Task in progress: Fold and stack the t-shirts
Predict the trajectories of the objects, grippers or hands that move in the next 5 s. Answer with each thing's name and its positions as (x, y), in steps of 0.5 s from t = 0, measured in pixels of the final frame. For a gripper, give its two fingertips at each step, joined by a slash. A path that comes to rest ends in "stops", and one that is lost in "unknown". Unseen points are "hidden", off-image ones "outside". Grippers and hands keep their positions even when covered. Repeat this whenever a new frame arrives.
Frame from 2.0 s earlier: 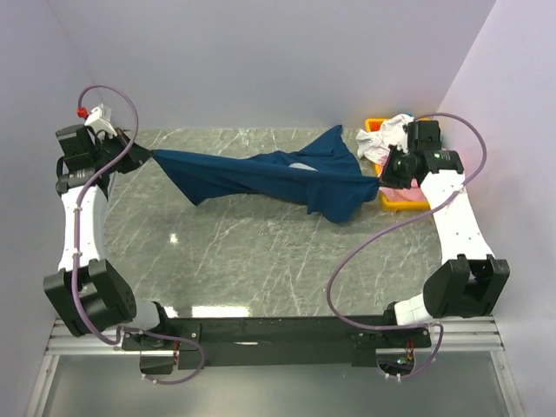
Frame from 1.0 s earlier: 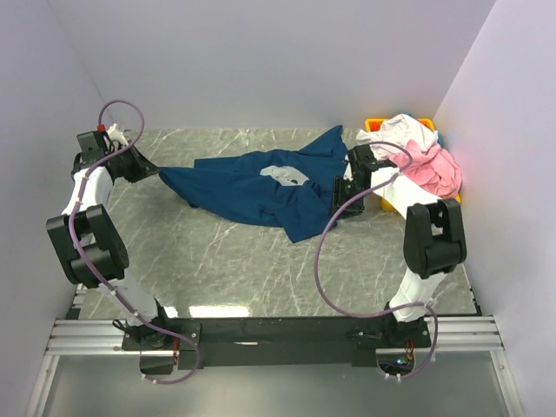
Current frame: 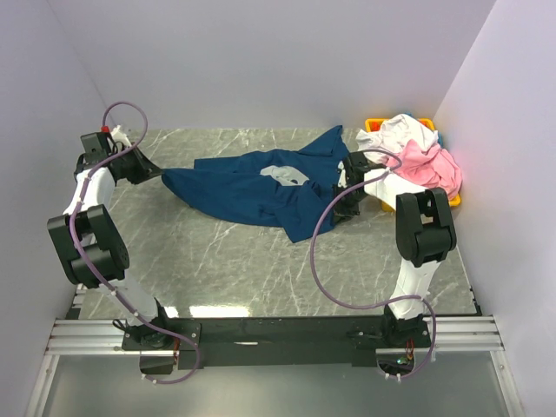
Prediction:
dark blue t-shirt: (270, 184) (270, 171) (279, 124) (291, 120) (289, 103) (287, 87) (271, 123) (264, 176) (264, 189) stops
robot's left gripper: (163, 171)/(163, 171) (167, 132)/(167, 132) (150, 64)/(150, 64) (115, 32)/(115, 32) (150, 70)/(150, 70) (122, 73)/(122, 73) (63, 78)/(63, 78) (137, 120)/(143, 114) (176, 148)/(190, 134) (198, 171)/(211, 158) (201, 186)/(212, 172)
robot's right gripper: (332, 223)/(332, 223) (343, 156)/(343, 156) (401, 42)/(401, 42) outside (388, 35)/(388, 35) (431, 13)/(431, 13) outside (359, 53)/(364, 53) (330, 122)/(350, 126) (326, 177)/(343, 181) (327, 202)/(342, 206)

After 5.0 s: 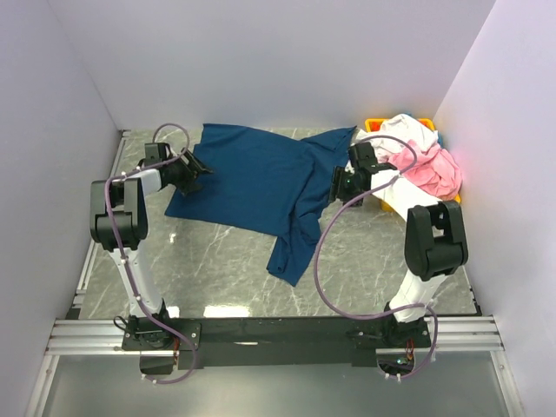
robot's left gripper: (202, 186)/(213, 172) (187, 190)/(197, 174) (186, 191)/(196, 176) (176, 194)/(189, 179) (174, 191)/(189, 178) (156, 195)/(165, 189) (156, 213)/(163, 208) (157, 222)/(164, 217) (157, 221)/(164, 216) (162, 213)/(162, 213) (165, 211)/(165, 211)
robot's right gripper: (328, 202)/(342, 205) (318, 209)/(333, 212) (313, 209)/(329, 210) (326, 215)/(342, 215) (348, 216)/(364, 217) (344, 205)/(361, 207) (338, 199)/(355, 201) (330, 201)/(346, 203) (324, 203)/(341, 205) (308, 235)/(324, 233) (310, 258)/(327, 257)

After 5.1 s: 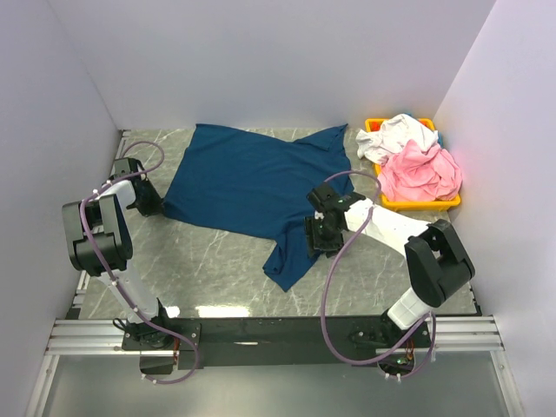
robot's left gripper: (165, 211)/(165, 211) (165, 211)/(165, 211) (164, 214)/(164, 214) (167, 216)/(167, 216) (168, 215)/(168, 215) (168, 215)/(168, 215) (168, 215)/(168, 215) (163, 215)/(163, 215) (157, 216)/(157, 216) (166, 197)/(166, 197) (171, 175)/(171, 175)
robot's right gripper: (309, 256)/(326, 255) (314, 246)/(330, 248) (342, 241)/(342, 241) (344, 228)/(355, 229) (334, 272)/(343, 273) (330, 279)/(330, 279) (334, 289)/(334, 289) (333, 292)/(333, 292) (330, 278)/(330, 278) (335, 232)/(335, 232) (341, 193)/(341, 193)

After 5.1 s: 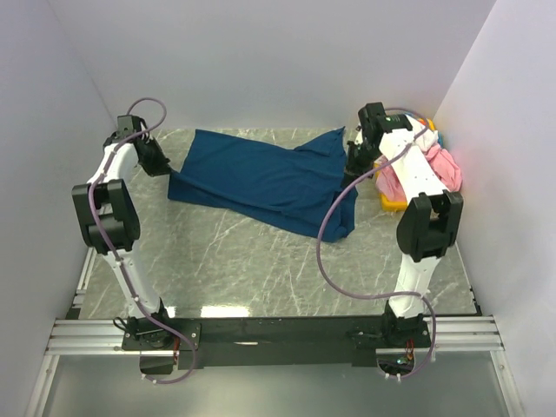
dark blue t-shirt: (269, 182) (269, 181) (269, 181) (269, 181) (269, 181) (269, 181) (269, 181) (266, 188) (263, 196) (261, 206) (261, 206)
robot's left gripper: (173, 171)/(173, 171) (177, 167)/(177, 167) (172, 174)/(186, 164) (172, 204)/(186, 194) (174, 200)/(184, 193) (174, 198)/(182, 193) (178, 194)/(178, 194) (167, 197)/(167, 197) (158, 210)/(158, 210) (142, 210)/(159, 200) (174, 204)/(189, 194)
robot's right gripper: (343, 186)/(343, 186) (345, 180)/(345, 180) (336, 180)/(352, 185) (343, 222)/(357, 226) (344, 233)/(356, 237) (343, 233)/(352, 237) (342, 235)/(342, 236) (347, 238)/(347, 238) (353, 253)/(353, 253) (343, 230)/(356, 231) (306, 241)/(318, 240)

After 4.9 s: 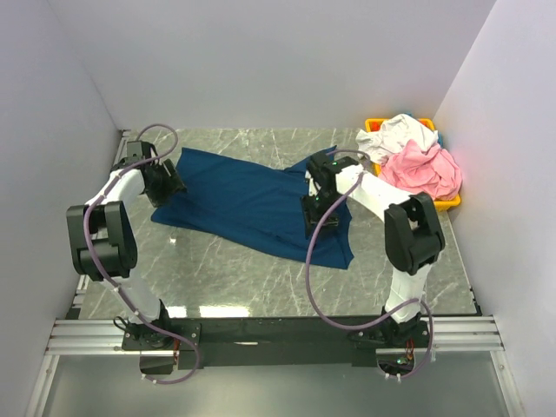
robot's left gripper: (172, 202)/(188, 191) (174, 205)/(189, 194) (174, 205)/(189, 194) (174, 205)/(189, 194) (171, 206)/(186, 196) (166, 208)/(182, 197) (161, 198)/(177, 188) (161, 194)/(177, 185) (160, 195)/(176, 187) stops
robot's right gripper: (307, 238)/(319, 237) (306, 250)/(318, 249) (308, 248)/(312, 247) (309, 237)/(309, 237) (297, 208)/(297, 208) (297, 202)/(297, 202) (287, 196)/(306, 195) (331, 199)/(343, 201) (325, 201)/(335, 202) (327, 198)/(330, 199) (328, 202)/(328, 202)

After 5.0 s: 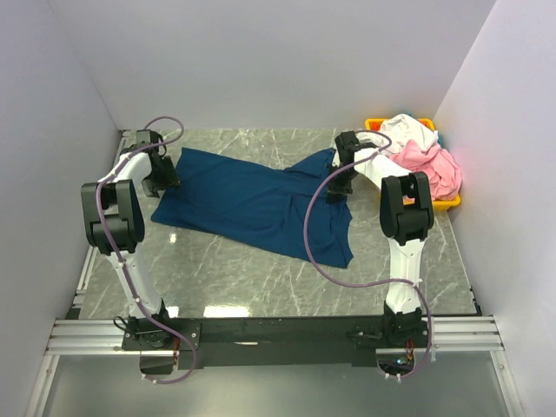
robot's left gripper: (161, 196)/(176, 190) (166, 193)/(176, 190) (170, 191)/(172, 191) (171, 190)/(171, 190) (168, 184)/(168, 184) (165, 183)/(165, 183) (165, 182)/(165, 182) (159, 187)/(176, 179) (180, 206)/(195, 196) stops
robot's right gripper: (328, 202)/(328, 202) (328, 205)/(328, 205) (328, 205)/(328, 205) (333, 196)/(333, 196) (338, 186)/(338, 186) (341, 169)/(341, 169) (340, 172)/(340, 172) (336, 190)/(350, 192) (338, 242)/(350, 246) (338, 249)/(350, 252) (339, 253)/(351, 257)

